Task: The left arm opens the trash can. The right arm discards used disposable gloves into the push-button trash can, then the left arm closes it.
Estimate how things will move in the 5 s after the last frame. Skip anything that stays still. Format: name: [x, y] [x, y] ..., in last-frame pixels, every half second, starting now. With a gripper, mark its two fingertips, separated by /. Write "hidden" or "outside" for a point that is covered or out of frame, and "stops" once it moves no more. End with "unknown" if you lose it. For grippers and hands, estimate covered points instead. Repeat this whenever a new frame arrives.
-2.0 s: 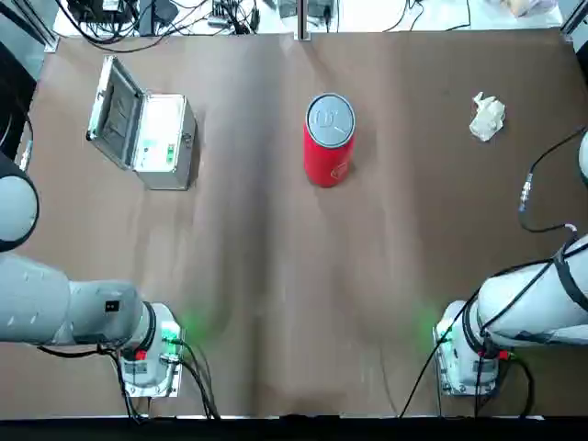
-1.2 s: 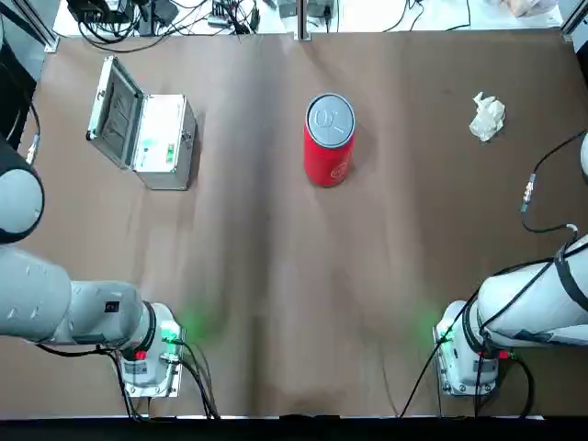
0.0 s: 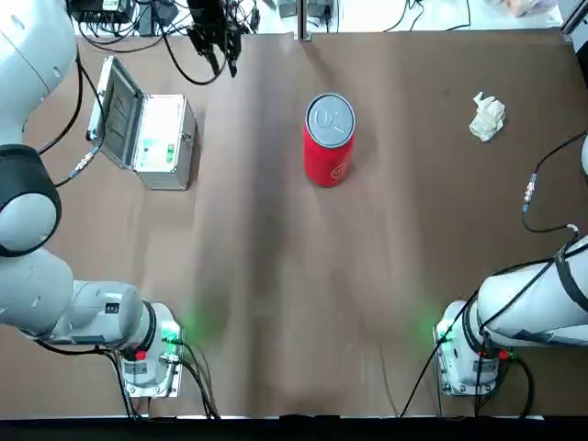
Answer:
left gripper: [218, 75]/[234, 76] [265, 91]/[268, 91] [304, 99]/[307, 99] [326, 107]/[330, 106] [338, 113]/[342, 112] [342, 117]/[345, 116] [342, 118]/[346, 117] [343, 123]/[346, 122] [343, 124]/[346, 123] [342, 120]/[346, 119] [337, 108]/[342, 107]
right gripper: outside outside outside outside [501, 60]/[528, 65] [483, 99]/[505, 103] [483, 107]/[490, 113] [478, 107]/[482, 112] [475, 109]/[478, 115] [476, 113]/[478, 120] [479, 118]/[482, 124]

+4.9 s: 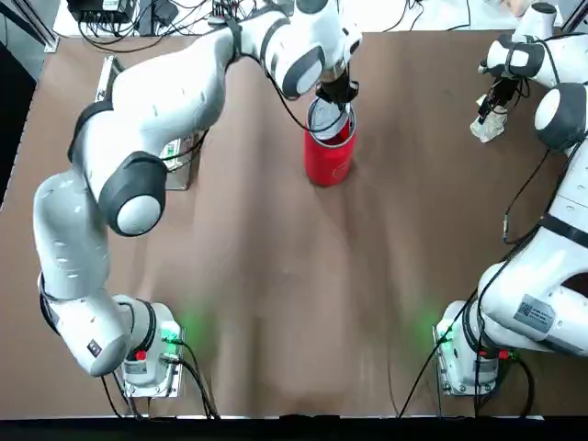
crumpled white disposable glove: [489, 119] [491, 118] [492, 117] [492, 111] [486, 88] [437, 72] [393, 79] [370, 86] [361, 96] [354, 100] [347, 102]
left gripper: [341, 110]/[345, 109] [311, 91]/[325, 90] [281, 72]/[305, 70] [233, 54]/[267, 49] [171, 30]/[206, 23] outside outside outside outside outside outside
right gripper: [479, 118]/[481, 124] [481, 117]/[484, 122] [483, 116]/[487, 121] [481, 110]/[485, 114] [475, 85]/[480, 88] [428, 65]/[440, 69] [388, 69]/[401, 74] [367, 74]/[380, 79] [358, 82]/[372, 89] [352, 86]/[366, 92] [343, 88]/[358, 95]

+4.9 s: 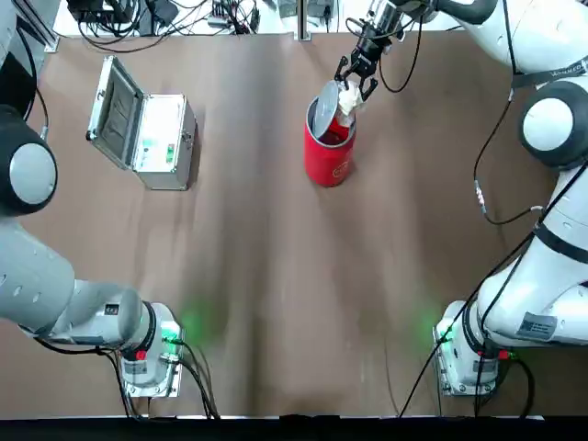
crumpled white disposable glove: [347, 102] [344, 104] [342, 106] [339, 108] [336, 110] hidden hidden hidden hidden hidden hidden
right gripper: [344, 87]/[358, 95] [340, 91]/[355, 100] [336, 94]/[352, 105] [332, 97]/[349, 109] [329, 101]/[347, 113] [328, 100]/[347, 115] [331, 98]/[351, 116] [341, 90]/[360, 107] [387, 67]/[406, 81] [436, 41]/[458, 53] [463, 27]/[489, 37]

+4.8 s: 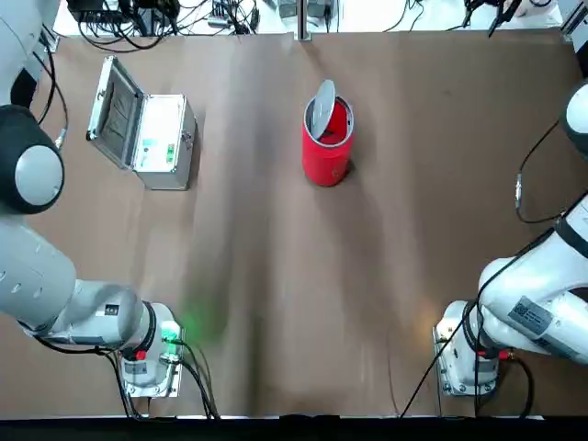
left gripper: [143, 32]/[176, 32] [196, 58]/[215, 57] [248, 84]/[254, 82] [286, 81]/[289, 80] [305, 86]/[309, 84] [320, 91]/[324, 89] [322, 94]/[326, 92] [325, 96]/[329, 94] [328, 97]/[332, 96] [332, 104]/[336, 102] [336, 111]/[340, 109]

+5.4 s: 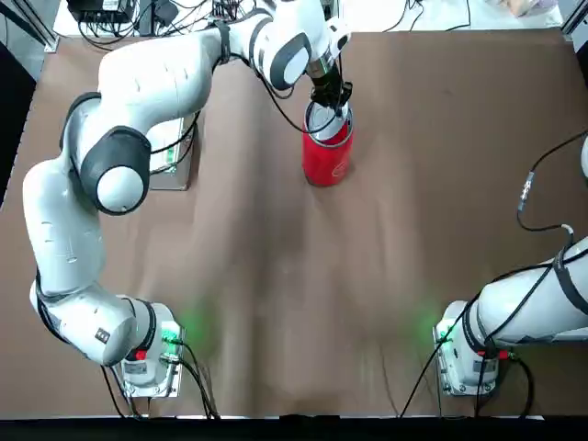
left gripper: [337, 116]/[341, 114] [339, 121]/[343, 119] [340, 123]/[344, 121] [341, 125]/[344, 123] [341, 126]/[345, 124] [340, 124]/[344, 122] [329, 112]/[336, 110] [307, 95]/[321, 93] [275, 83]/[302, 81] [243, 76]/[276, 76] [198, 62]/[233, 62]

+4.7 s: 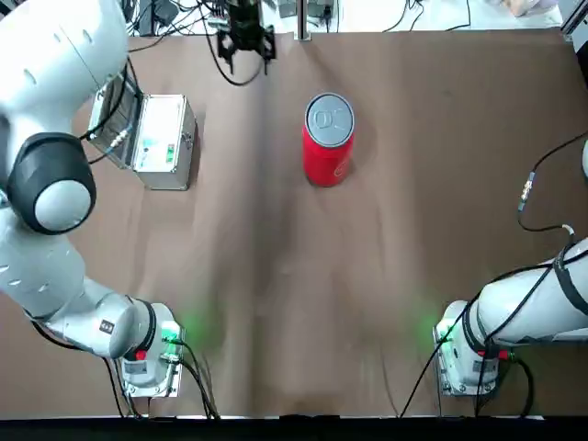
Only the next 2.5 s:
left gripper: [232, 74]/[266, 74] [181, 55]/[216, 55] [136, 39]/[172, 39] outside outside outside

